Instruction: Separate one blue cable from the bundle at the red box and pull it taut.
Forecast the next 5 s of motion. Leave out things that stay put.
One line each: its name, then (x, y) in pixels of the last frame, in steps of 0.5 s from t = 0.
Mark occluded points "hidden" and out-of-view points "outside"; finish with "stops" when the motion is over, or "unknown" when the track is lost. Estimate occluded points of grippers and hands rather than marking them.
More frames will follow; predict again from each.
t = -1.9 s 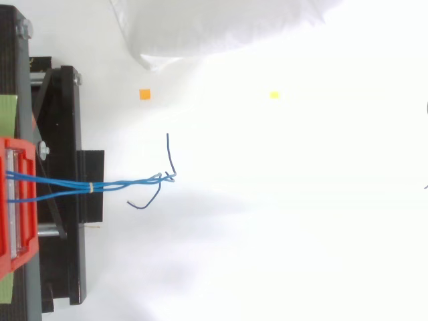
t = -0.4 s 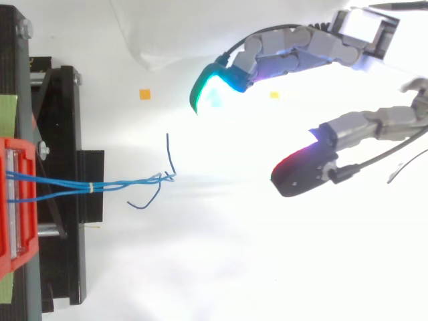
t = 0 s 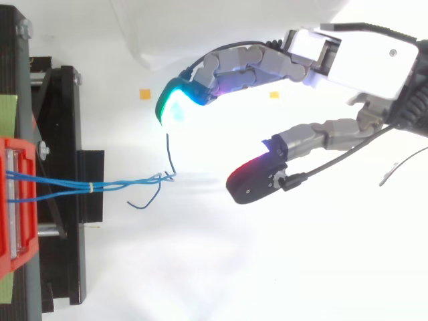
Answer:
robot's hand: (221, 136) (193, 151) (170, 172) (157, 190) (147, 205) (140, 212) (125, 212) (125, 212) (126, 204) (125, 199) (124, 193)

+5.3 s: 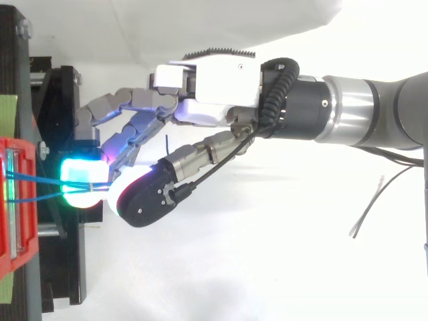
blue cable: (105, 184) (105, 183) (107, 180) (108, 177) (108, 181) (109, 181) (111, 181) (112, 181) (112, 181) (115, 182) (126, 187)
blue cable: (102, 186) (103, 185) (104, 182) (105, 180) (105, 183) (107, 183) (109, 183) (110, 184) (110, 184) (113, 185) (123, 190)
blue cable: (94, 190) (94, 190) (95, 187) (96, 184) (97, 188) (99, 188) (101, 189) (103, 188) (103, 188) (106, 189) (116, 196)
robot's hand: (124, 195) (124, 203) (127, 197) (125, 188) (129, 191) (132, 193) (133, 195) (135, 196) (138, 196) (143, 199) (163, 204)

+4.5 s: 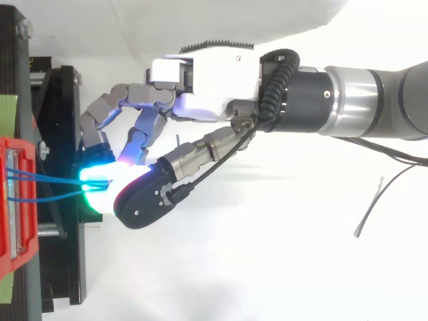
blue cable: (114, 182) (125, 187) (133, 190) (135, 188) (136, 187) (135, 188) (135, 188) (135, 189) (136, 191) (138, 195) (138, 194)
blue cable: (112, 185) (123, 189) (130, 192) (133, 189) (133, 190) (132, 191) (132, 191) (132, 191) (133, 193) stops
blue cable: (105, 189) (115, 195) (122, 199) (124, 197) (124, 197) (124, 199) (124, 199) (123, 199) (123, 201) (124, 207) (124, 207)
robot's hand: (143, 198) (161, 204) (185, 204) (186, 205) (186, 205) (184, 202) (187, 205) stops

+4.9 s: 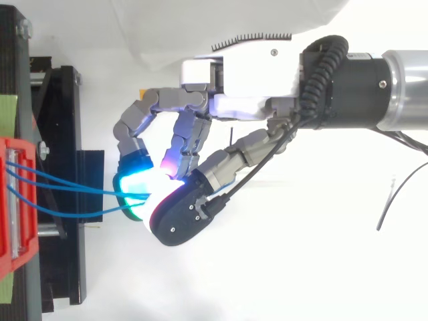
blue cable: (124, 207) (124, 203) (124, 198) (124, 198) (124, 199) (124, 200) (125, 204) (126, 209) stops

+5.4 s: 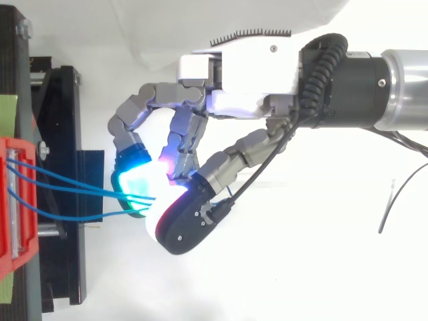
blue cable: (138, 198) (140, 211) (140, 214) (140, 213) (140, 214) (140, 213) (138, 210) (112, 250) (101, 263) stops
blue cable: (124, 212) (120, 224) (121, 223) (121, 222) (122, 222) (122, 221) (123, 217) (122, 215) stops

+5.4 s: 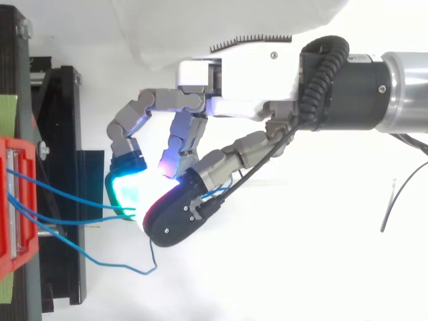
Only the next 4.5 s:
blue cable: (99, 263) (97, 265) (96, 267) (94, 269) (97, 265) (97, 262) (97, 260) (98, 259) (102, 255) (101, 256)
blue cable: (134, 209) (132, 208) (129, 207) (126, 206) (127, 200) (130, 195) (130, 194) (130, 194) (126, 194) (129, 191)
blue cable: (118, 217) (117, 217) (115, 216) (113, 215) (114, 210) (115, 202) (116, 200) (116, 201) (114, 202) (116, 199)
robot's hand: (180, 205) (178, 208) (174, 210) (173, 210) (172, 205) (172, 202) (170, 198) (174, 202) (173, 205) (172, 201)

